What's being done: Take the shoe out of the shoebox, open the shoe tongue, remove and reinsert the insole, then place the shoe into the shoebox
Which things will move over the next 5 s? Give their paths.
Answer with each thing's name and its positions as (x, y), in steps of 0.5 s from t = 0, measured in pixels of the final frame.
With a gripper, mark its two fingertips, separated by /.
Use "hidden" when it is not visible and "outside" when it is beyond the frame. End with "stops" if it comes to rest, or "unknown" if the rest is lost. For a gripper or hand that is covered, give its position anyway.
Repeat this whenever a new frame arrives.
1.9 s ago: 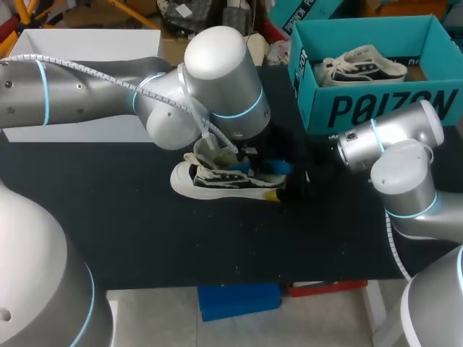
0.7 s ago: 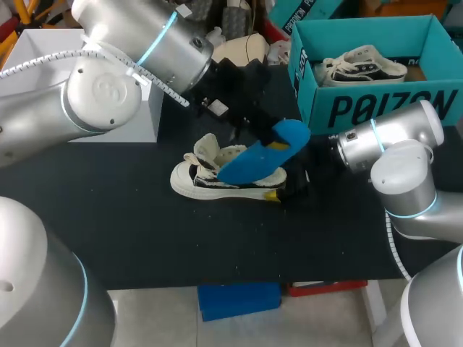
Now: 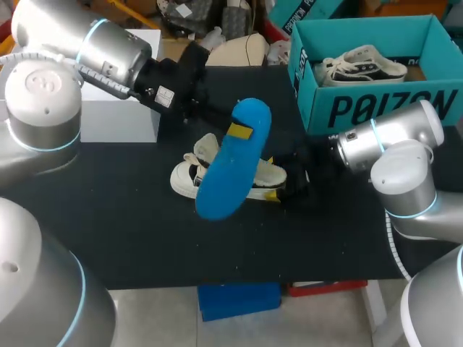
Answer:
blue and white insole: (233, 160) (251, 144) (260, 128) (259, 120) stops
robot's left gripper: (254, 127)/(254, 129) (256, 101)/(256, 103) (263, 80)/(262, 82) (261, 71)/(260, 74) stops
robot's right gripper: (265, 196)/(263, 173) (265, 196)/(263, 173) (265, 196)/(263, 173) (265, 196)/(263, 173) (267, 198)/(265, 172) (269, 197)/(269, 170) (264, 195)/(266, 168) (260, 195)/(262, 168) (258, 195)/(259, 168) (257, 195)/(255, 168) (252, 192)/(250, 165)

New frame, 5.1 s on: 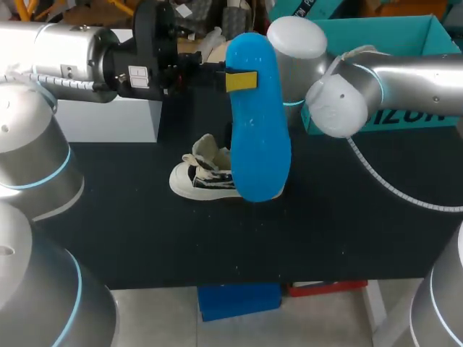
black and white sneaker: (226, 174) (226, 174) (226, 174) (226, 174) (226, 174) (226, 174) (226, 174) (226, 174) (226, 174) (226, 174) (230, 165)
robot's right gripper: (252, 192)/(250, 164) (258, 192)/(256, 164) (260, 194)/(258, 165) (263, 195)/(260, 167) (265, 196)/(263, 168) (268, 184)/(266, 156) (257, 173)/(255, 146) (243, 174)/(240, 149) (238, 168)/(237, 160) (235, 163)/(235, 163) (236, 163)/(236, 163)

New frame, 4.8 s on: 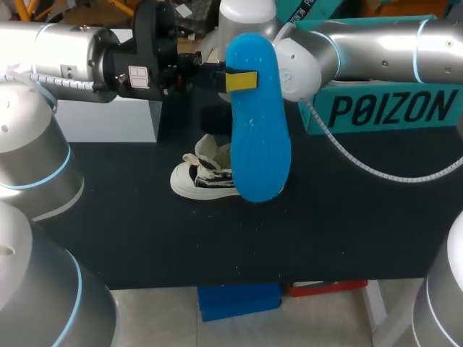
black and white sneaker: (226, 173) (235, 153) (243, 151) (249, 153) (253, 159) (256, 162) stops
robot's right gripper: (235, 164)/(235, 163) (244, 147)/(244, 146) (258, 143)/(258, 143) (261, 147)/(262, 147) (265, 158)/(266, 158) (263, 159)/(273, 159) (253, 156)/(287, 154) (243, 147)/(279, 148) (261, 134)/(292, 143) (271, 129)/(291, 148) (287, 119)/(295, 143)

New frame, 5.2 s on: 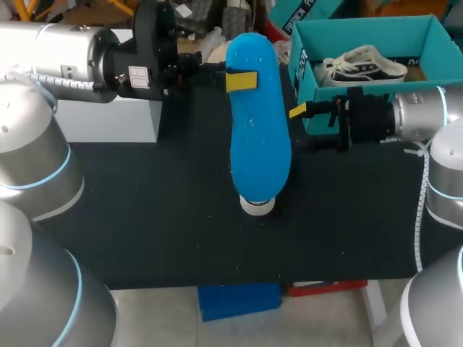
blue and white insole: (259, 119) (262, 121) (270, 133) (274, 147) (273, 159) (271, 171) (269, 172) (261, 176) (255, 174) (255, 157) (255, 153)
robot's left gripper: (260, 71)/(259, 74) (260, 71)/(259, 74) (280, 114)/(279, 118) (290, 124)/(289, 128) (295, 138)/(293, 143) (276, 179)/(274, 183) (275, 189)/(275, 192) (270, 201)/(269, 204) (260, 200)/(260, 202) (263, 180)/(263, 182) (261, 178)/(261, 180)
robot's right gripper: (289, 116)/(294, 142) (288, 116)/(291, 142) (289, 117)/(292, 143) (289, 117)/(292, 142) (289, 117)/(292, 142) (289, 117)/(292, 142) (289, 117)/(292, 142) (289, 116)/(292, 142) (289, 117)/(292, 142) (289, 117)/(292, 142) (281, 122)/(282, 145)

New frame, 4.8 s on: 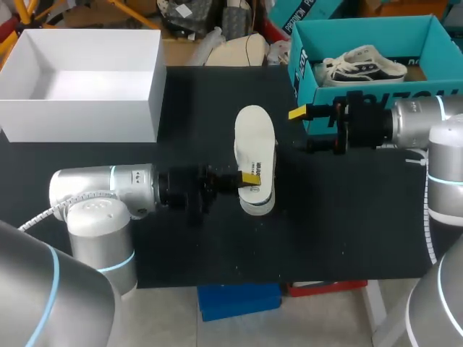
robot's left gripper: (262, 178)/(262, 180) (261, 178)/(261, 180) (261, 178)/(261, 180) (261, 178)/(261, 180) (250, 167)/(245, 175) (246, 156)/(225, 165) (255, 170)/(227, 165) (268, 167)/(234, 168) (277, 157)/(237, 167) (276, 161)/(232, 165) (280, 146)/(237, 147)
robot's right gripper: (288, 117)/(291, 143) (264, 135)/(265, 155) (255, 144)/(256, 152) (254, 142)/(254, 143) stops

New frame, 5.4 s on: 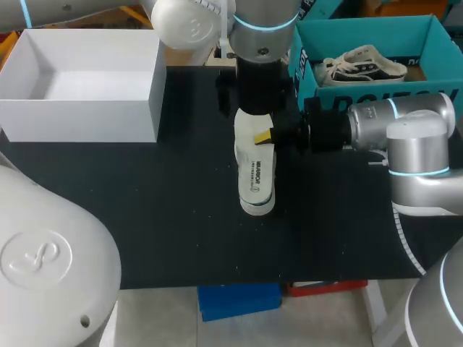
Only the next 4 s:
robot's left gripper: (274, 110)/(233, 111) (273, 85)/(235, 87) (281, 100)/(241, 102) (277, 142)/(234, 144) (264, 149)/(223, 158) (260, 148)/(222, 161) (246, 145)/(213, 163) (239, 145)/(217, 167) (231, 146)/(219, 169)

